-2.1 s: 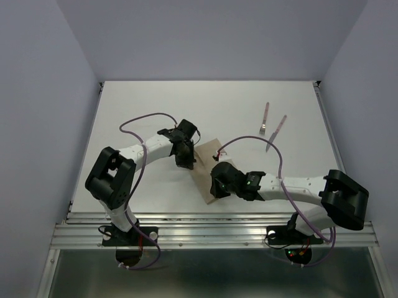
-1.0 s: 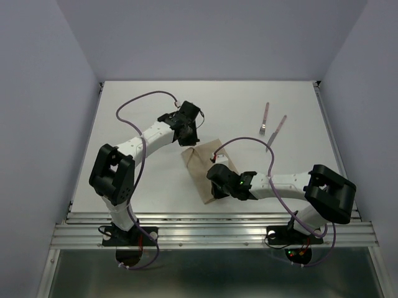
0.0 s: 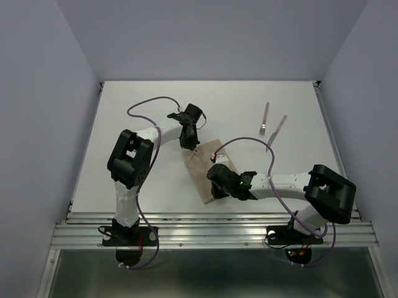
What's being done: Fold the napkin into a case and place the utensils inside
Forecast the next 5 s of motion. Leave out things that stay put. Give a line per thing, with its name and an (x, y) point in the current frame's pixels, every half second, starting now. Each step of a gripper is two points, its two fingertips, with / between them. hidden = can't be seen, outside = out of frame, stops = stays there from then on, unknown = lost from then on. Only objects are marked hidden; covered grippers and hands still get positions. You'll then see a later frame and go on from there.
robot's right gripper: (212, 191)/(213, 191) (224, 165)/(231, 165) (225, 149)/(236, 149) (219, 150)/(222, 150) (221, 150)/(221, 150) (215, 150)/(215, 150) (204, 152)/(204, 152) (205, 154)/(205, 154) (219, 146)/(228, 147) (219, 154)/(228, 154) (221, 155)/(230, 155)

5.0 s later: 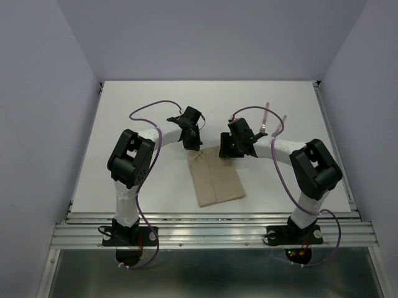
beige cloth napkin: (216, 176) (215, 176) (215, 176) (214, 177) (207, 179) (201, 181) (200, 180) (200, 180) (200, 180) (203, 180) (204, 181)
robot's left gripper: (199, 150)/(199, 150) (199, 150)/(199, 150) (199, 150)/(199, 150) (199, 150)/(199, 150) (200, 151)/(200, 151) (198, 150)/(198, 150) (192, 143)/(193, 143) (181, 150)/(181, 150) (186, 157)/(186, 157) (193, 160)/(193, 160) (193, 159)/(193, 159)
robot's right gripper: (221, 155)/(230, 155) (219, 158)/(228, 158) (222, 158)/(222, 158) (214, 157)/(214, 157) (200, 157)/(200, 157) (199, 159)/(199, 159) (199, 160)/(199, 160) (199, 159)/(199, 159) (203, 160)/(203, 160) (206, 161)/(206, 161) (206, 159)/(210, 158)

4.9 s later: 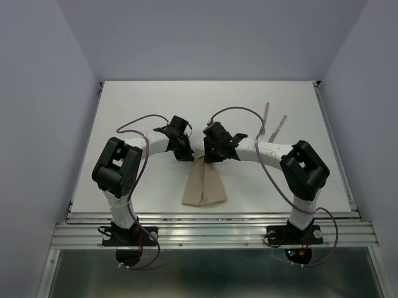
beige cloth napkin: (204, 181) (205, 181) (203, 180) (199, 174) (197, 171) (196, 166) (196, 159) (197, 158) stops
robot's left gripper: (193, 160)/(193, 160) (193, 159)/(193, 159) (194, 159)/(194, 159) (197, 153)/(197, 153) (187, 149)/(187, 149) (178, 148)/(179, 147) (186, 163)/(189, 162) (199, 166)/(214, 171) (203, 167)/(216, 174) (200, 170)/(212, 176) (200, 170)/(209, 176)
robot's right gripper: (206, 160)/(209, 159) (208, 160)/(208, 160) (204, 159)/(204, 159) (200, 153)/(200, 153) (199, 151)/(199, 151) (198, 147)/(198, 147) (202, 140)/(202, 140) (204, 140)/(204, 140) (204, 140)/(204, 140) (206, 140)/(206, 140) (208, 139)/(208, 139)

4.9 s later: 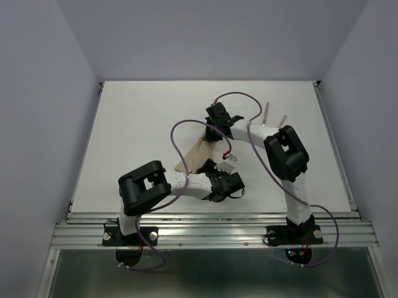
beige cloth napkin: (198, 157) (199, 155) (200, 155) (200, 155) (203, 154) (204, 153) (204, 153) (203, 153) (205, 153) (211, 156) (215, 157)
robot's left gripper: (199, 170)/(210, 176) (204, 171)/(204, 171) (196, 161)/(196, 161) (190, 161)/(190, 161) (189, 163)/(189, 163) (186, 163)/(186, 163) (167, 158)/(183, 154) (173, 158)/(180, 156) (183, 159)/(183, 159) (209, 182)/(210, 182) (193, 143)/(193, 143)
robot's right gripper: (207, 139)/(207, 139) (209, 140)/(209, 140) (211, 140)/(211, 140) (209, 141)/(215, 141) (213, 138)/(221, 139) (221, 146)/(223, 146) (206, 151)/(208, 151) (206, 149)/(208, 149) (224, 145)/(225, 145) (218, 136)/(219, 136) (221, 138)/(223, 138)

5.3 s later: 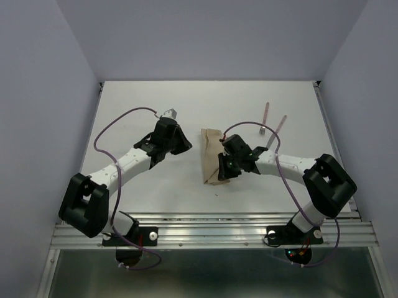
beige cloth napkin: (215, 157) (219, 158) (221, 159) (221, 159) (222, 159) (223, 159) (224, 159) stops
robot's left gripper: (191, 145)/(191, 145) (191, 150)/(191, 150) (191, 148)/(191, 148) (200, 145)/(200, 145) (201, 145)/(201, 145) (203, 144)/(203, 144) (205, 146)/(205, 146) (207, 143)/(207, 143) (210, 141)/(210, 141) stops
robot's right gripper: (219, 177)/(221, 177) (233, 173)/(235, 173) (215, 158)/(222, 156) (213, 170)/(220, 166) (218, 173)/(219, 173) (223, 169)/(223, 169) (224, 166)/(224, 166) (230, 163)/(230, 163) (230, 161)/(230, 161) (233, 164)/(233, 164) (233, 168)/(233, 168)

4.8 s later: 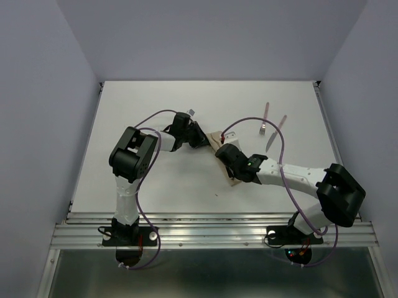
robot's left gripper: (212, 142)/(212, 142) (212, 142)/(212, 142) (212, 142)/(212, 142) (212, 143)/(212, 143) (212, 143)/(212, 143) (210, 143)/(212, 141) (198, 137)/(201, 136) (195, 138)/(196, 137) (201, 137)/(202, 136) (202, 138)/(203, 137) (203, 142)/(203, 142)
robot's right gripper: (234, 166)/(234, 166) (229, 172)/(237, 169) (228, 177)/(235, 174) (236, 177)/(236, 177) (239, 174)/(239, 174) (234, 173)/(239, 172) (224, 147)/(229, 146) (207, 136)/(213, 135) (211, 137)/(212, 137) (212, 137)/(212, 137) (208, 135)/(208, 135)

